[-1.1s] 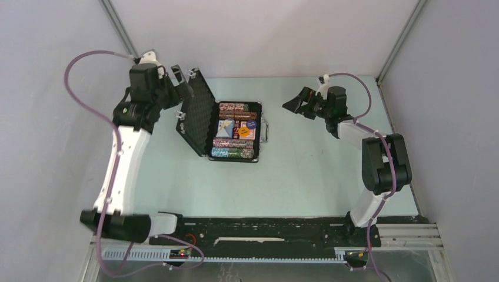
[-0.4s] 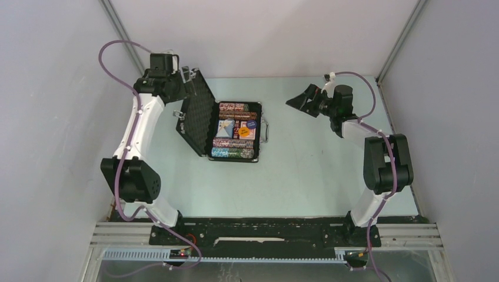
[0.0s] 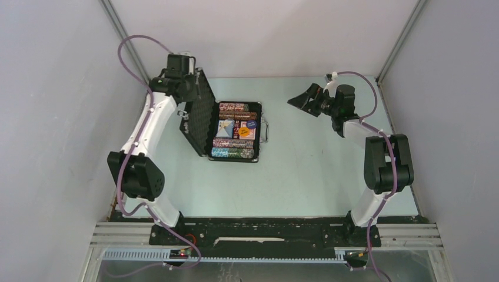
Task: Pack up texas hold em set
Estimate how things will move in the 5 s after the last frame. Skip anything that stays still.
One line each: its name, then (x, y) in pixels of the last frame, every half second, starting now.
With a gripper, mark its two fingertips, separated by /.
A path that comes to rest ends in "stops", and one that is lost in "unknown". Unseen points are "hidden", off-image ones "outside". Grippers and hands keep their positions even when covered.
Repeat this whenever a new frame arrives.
black poker set case: (223, 123) (232, 125) (235, 125) (236, 130) stops
robot's left gripper: (187, 97)/(197, 96) (224, 100)/(232, 102) (244, 111)/(251, 114) (251, 120)/(268, 125) (241, 137)/(250, 135) (255, 146)/(259, 144) (251, 144)/(254, 142) stops
robot's right gripper: (290, 101)/(299, 106) (292, 100)/(301, 106) (294, 101)/(302, 107) (290, 105)/(298, 111) (267, 126)/(276, 130) (266, 144)/(272, 145) (266, 149)/(268, 150) (265, 148)/(266, 148) (265, 151)/(265, 151) (262, 152)/(263, 153) (266, 146)/(268, 148)

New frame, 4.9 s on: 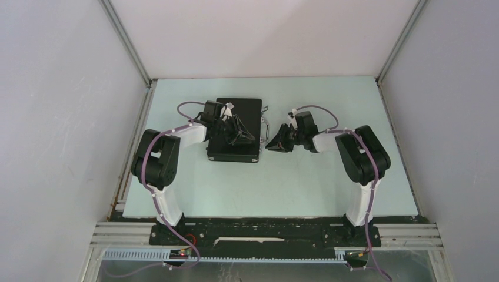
robot's left gripper: (251, 142)/(254, 139) (251, 142)/(254, 139) (252, 139)/(257, 135) (259, 120)/(262, 117) (256, 121)/(258, 119) (256, 120)/(257, 119) (256, 120)/(257, 118) (256, 120)/(257, 118) (255, 120)/(257, 118) (251, 121)/(257, 119) (251, 105)/(269, 109)
robot's right gripper: (266, 147)/(268, 148) (261, 150)/(262, 150) (276, 129)/(280, 132) (270, 93)/(278, 98) (269, 102)/(274, 104) (269, 106)/(273, 108) (269, 109)/(269, 109) (268, 112)/(268, 113) (264, 114)/(264, 115) (273, 111)/(278, 116) (282, 119)/(293, 124)

